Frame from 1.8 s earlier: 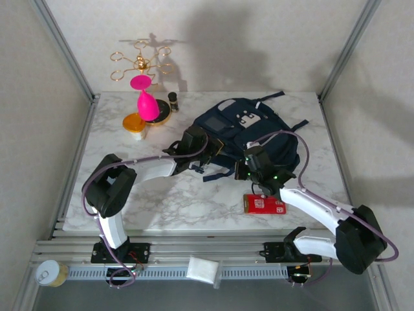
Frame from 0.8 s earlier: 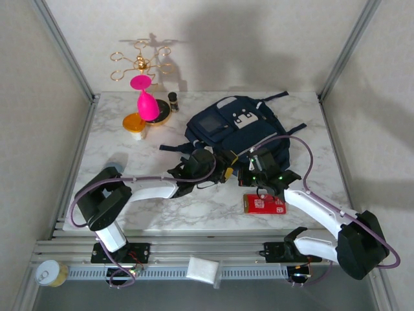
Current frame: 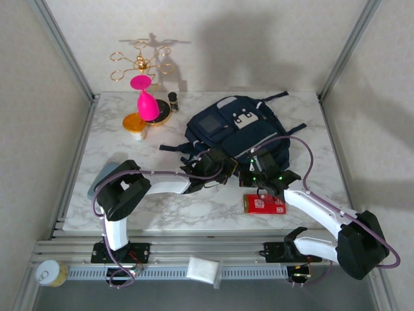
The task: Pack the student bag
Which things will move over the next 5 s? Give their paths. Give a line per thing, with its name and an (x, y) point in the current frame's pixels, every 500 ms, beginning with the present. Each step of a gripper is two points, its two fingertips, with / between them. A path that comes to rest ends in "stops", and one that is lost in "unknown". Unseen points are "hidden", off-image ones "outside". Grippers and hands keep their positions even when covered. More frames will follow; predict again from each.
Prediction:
navy blue backpack: (238, 133) (235, 134) (231, 135) (227, 136) (223, 139) (220, 140) (220, 141) (218, 141) (215, 141) stops
robot's left gripper: (235, 164)/(235, 164) (220, 158)/(221, 158) (216, 167)/(221, 156) (230, 169)/(232, 165) (205, 161)/(205, 161) (186, 161)/(193, 152) (215, 178)/(221, 166) (219, 171)/(220, 169) (194, 165)/(194, 165) (184, 165)/(184, 164) (179, 168)/(184, 163)
robot's right gripper: (242, 176)/(242, 176) (247, 176)/(248, 176) (242, 177)/(243, 177) (241, 177)/(242, 177) (249, 176)/(250, 176) (237, 175)/(237, 175) (235, 176)/(236, 176) (237, 176)/(237, 176) (243, 169)/(244, 169) (248, 163)/(249, 163) (248, 163)/(253, 164)

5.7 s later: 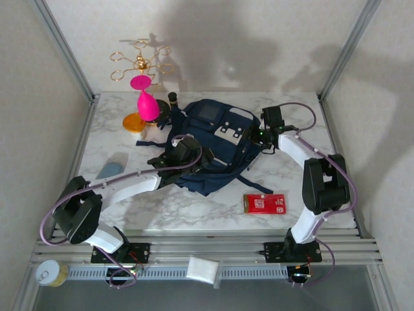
navy blue backpack: (213, 144) (215, 144) (219, 143) (221, 141) stops
robot's left gripper: (203, 159)/(210, 155) (201, 161)/(208, 157) (199, 160)/(206, 156) (200, 143)/(210, 138) (217, 157)/(230, 153) (218, 164)/(230, 160) (218, 165)/(231, 161) (219, 166)/(232, 162) (223, 156)/(235, 152) (230, 162)/(240, 156) (230, 160)/(238, 153)
robot's right gripper: (246, 136)/(255, 141) (245, 130)/(250, 133) (253, 137)/(253, 137) (251, 153)/(251, 153) (251, 150)/(257, 157) (245, 147)/(251, 153) (241, 148)/(250, 157) (242, 151)/(244, 153) (242, 140)/(242, 141) stops

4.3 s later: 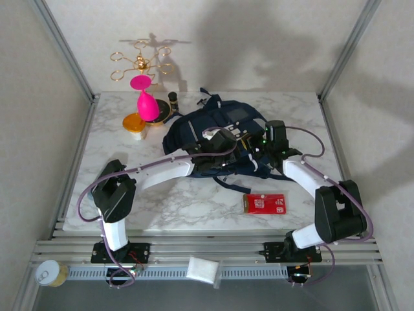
robot's left gripper: (225, 157)/(236, 153) (231, 162)/(239, 154) (229, 163)/(236, 157) (230, 160)/(235, 158) (230, 157)/(232, 156) (223, 159)/(225, 158) (220, 162)/(221, 161) (222, 164)/(223, 164) (222, 165)/(223, 165) stops
robot's right gripper: (242, 139)/(242, 140) (242, 140)/(242, 140) (241, 139)/(241, 139) (241, 139)/(241, 139) (241, 138)/(241, 138) (242, 138)/(243, 138) (246, 134)/(246, 134) (247, 133)/(251, 144) (233, 152)/(236, 157) (245, 146)/(245, 146) (248, 139)/(251, 143)

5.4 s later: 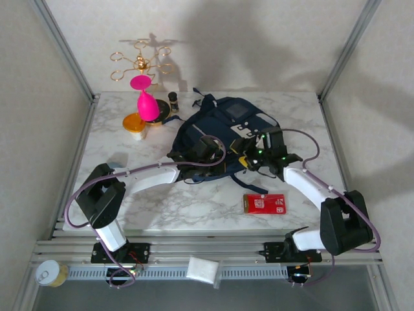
navy blue backpack: (226, 137) (227, 137) (233, 134) (235, 133) (235, 133) (238, 133) (242, 134) (244, 134) (246, 134) (246, 136) (246, 138)
robot's left gripper: (222, 168)/(223, 168) (220, 167)/(221, 167) (221, 164)/(222, 164) (222, 163)/(223, 163) (223, 164)/(223, 164) (220, 163)/(220, 163) (219, 170)/(219, 170) (248, 162)/(254, 164) (247, 158)/(256, 160) (245, 159)/(245, 159) (236, 160)/(236, 160)
robot's right gripper: (232, 147)/(240, 158) (232, 151)/(232, 151) (252, 142)/(252, 142) (251, 136)/(256, 143) (230, 152)/(236, 160) (236, 155)/(236, 155) (264, 145)/(264, 145) (262, 144)/(262, 144) (261, 143)/(262, 143) (264, 144)/(264, 144) (267, 137)/(270, 144)

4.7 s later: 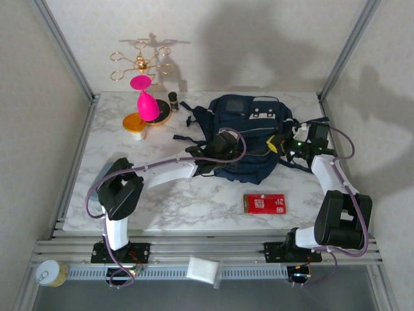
robot's left gripper: (236, 157)/(236, 157) (237, 160)/(237, 160) (236, 160)/(237, 160) (222, 159)/(223, 159) (222, 149)/(222, 149) (216, 144)/(216, 144) (217, 142)/(218, 142) (204, 141)/(210, 140) (171, 145)/(180, 141) (164, 151)/(175, 145) (197, 146)/(209, 144)
robot's right gripper: (268, 142)/(268, 142) (257, 137)/(263, 149) (241, 144)/(243, 147) (243, 143)/(244, 144) (254, 140)/(254, 141) (254, 137)/(255, 138) (256, 137)/(256, 138) (254, 137)/(255, 138) (252, 137)/(254, 138) (245, 143)/(253, 150) (240, 147)/(241, 149)

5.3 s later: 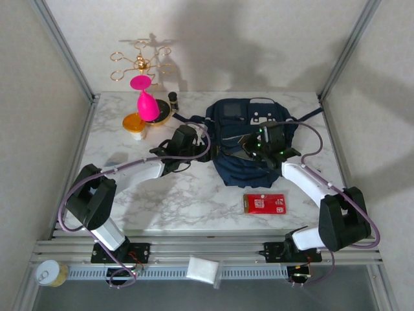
robot's left gripper: (204, 147)/(215, 149) (211, 148)/(221, 151) (216, 147)/(222, 149) (217, 147)/(217, 147) (208, 152)/(215, 156) (214, 149)/(220, 155) (223, 141)/(227, 148) (225, 144)/(228, 150) (227, 149)/(228, 150) (219, 143)/(220, 143) (213, 137)/(215, 138)
robot's right gripper: (241, 143)/(242, 144) (241, 140)/(242, 141) (241, 140)/(242, 141) (241, 140)/(242, 141) (242, 137)/(243, 138) (245, 132)/(246, 133) stops

